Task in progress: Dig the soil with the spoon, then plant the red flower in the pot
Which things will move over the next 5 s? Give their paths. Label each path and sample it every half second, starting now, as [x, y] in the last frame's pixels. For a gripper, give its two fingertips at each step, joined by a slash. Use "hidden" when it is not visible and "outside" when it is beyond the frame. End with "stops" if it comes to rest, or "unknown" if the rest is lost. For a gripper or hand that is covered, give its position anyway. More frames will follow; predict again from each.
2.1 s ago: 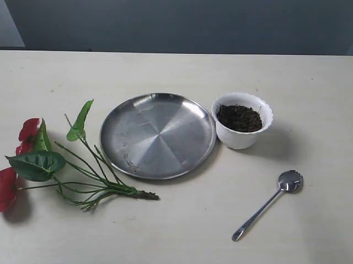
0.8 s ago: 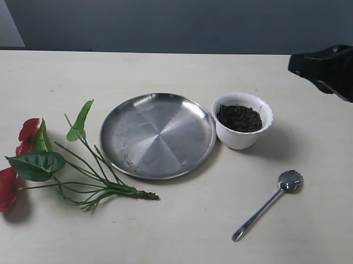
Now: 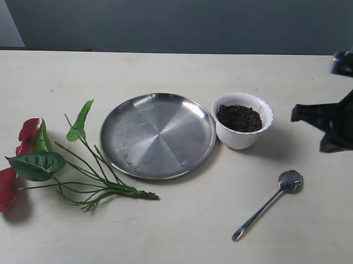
metal spoon: [271, 201] [271, 201] [271, 201] [271, 201] [271, 201] [265, 197] [281, 200] [302, 148] [313, 86] hidden hidden
robot's right gripper: [326, 145]/[326, 145] [272, 192]/[272, 192] [260, 186]/[278, 193] [262, 195]/[278, 202] [261, 198]/[277, 206] [265, 195]/[268, 196] [278, 202]/[280, 202] [311, 153]/[314, 152] [306, 93]/[307, 90] [268, 104]/[267, 103] [276, 104]/[276, 102]

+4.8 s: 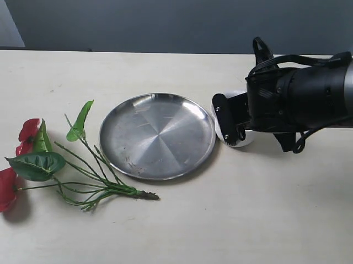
metal spoon: hidden hidden hidden hidden hidden [237, 88] [161, 105] [158, 122] [161, 127] [160, 132] [160, 134]
robot's right gripper: [277, 100]/[276, 98] [277, 109]/[276, 107] [284, 106]/[283, 104] [287, 105]/[287, 103] [289, 105]/[289, 103] [220, 77]/[222, 76] [155, 112]/[157, 111] [157, 119]/[158, 118] [158, 122]/[159, 121] [154, 122]/[159, 119] [134, 128]/[150, 119]

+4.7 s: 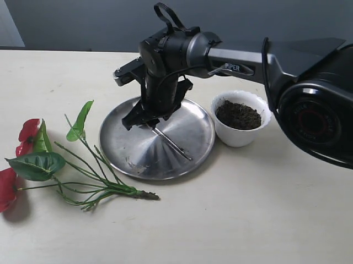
red flower with green leaves: [60, 165] [60, 165] [60, 165] [60, 164] [61, 158] [51, 141] [25, 104] [70, 47] [197, 6] [270, 13] [266, 11]
robot's right gripper: [150, 127]/[164, 117] [91, 140]/[108, 127] [72, 192]/[82, 169] [64, 185]/[73, 163] [75, 183]/[78, 174] [64, 177]/[65, 176] [8, 133]/[9, 131] [38, 54]/[40, 53] outside [258, 22]/[260, 21] [261, 12]/[263, 12]

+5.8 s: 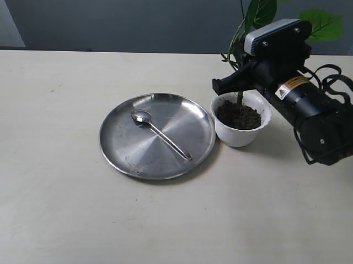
red flower with green leaves: [259, 28] [259, 34] [259, 40] [250, 45] [225, 46] [231, 47] [234, 46] stops
robot's right gripper: [236, 45]/[237, 44] [229, 72]/[230, 71] [231, 76]/[232, 75] [232, 75]/[233, 75] [219, 100]/[232, 94] [227, 102]/[240, 96] [236, 105]/[249, 99] [283, 116]/[283, 116] [303, 179]/[303, 179] outside outside

